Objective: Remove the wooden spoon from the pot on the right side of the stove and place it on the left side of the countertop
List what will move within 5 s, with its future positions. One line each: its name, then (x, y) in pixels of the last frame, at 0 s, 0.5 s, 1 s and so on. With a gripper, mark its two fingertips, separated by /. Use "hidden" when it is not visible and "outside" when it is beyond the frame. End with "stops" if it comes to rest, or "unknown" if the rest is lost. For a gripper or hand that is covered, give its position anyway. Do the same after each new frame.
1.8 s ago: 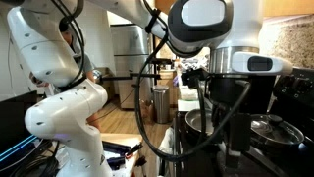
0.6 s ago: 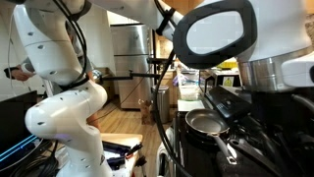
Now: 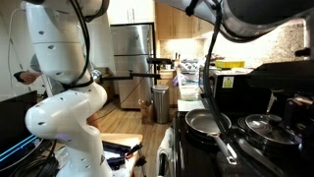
gripper: outside/(312, 161) outside/(302, 171) outside outside outside outside outside outside outside outside outside

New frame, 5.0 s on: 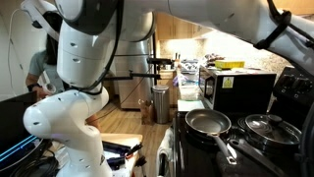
wooden spoon: hidden hidden hidden hidden hidden (289, 147) (269, 139) (248, 130) (232, 122) (226, 117) (222, 113)
gripper: outside outside outside outside outside outside/(278, 165) (254, 158)/(238, 149) (252, 152)/(237, 145) (243, 141)/(232, 138) (247, 129)/(237, 129) (247, 129)/(237, 129)

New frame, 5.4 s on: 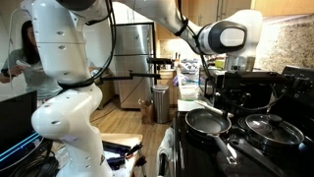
wooden spoon: (213, 108) (197, 103) (193, 100) (189, 97) (186, 97) (186, 99) (185, 100) (184, 99) (183, 99) (182, 100) (181, 101)
gripper: (232, 119)/(225, 119) (214, 113)/(209, 113) (203, 106)/(199, 106) (203, 106)/(199, 106) (199, 104)/(195, 104) (196, 109)/(193, 109) (196, 108)/(193, 108) (196, 107)/(192, 107) (190, 107)/(186, 106) (186, 108)/(183, 106) (183, 112)/(179, 110)

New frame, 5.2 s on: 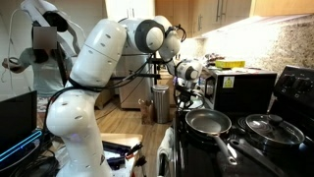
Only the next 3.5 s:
gripper: (182, 112)/(178, 111) (188, 110)/(183, 109) (200, 105)/(188, 104) (193, 95)/(181, 95) (185, 95)/(174, 90) (185, 101)/(173, 93) (193, 105)/(179, 97) (203, 109)/(187, 103)

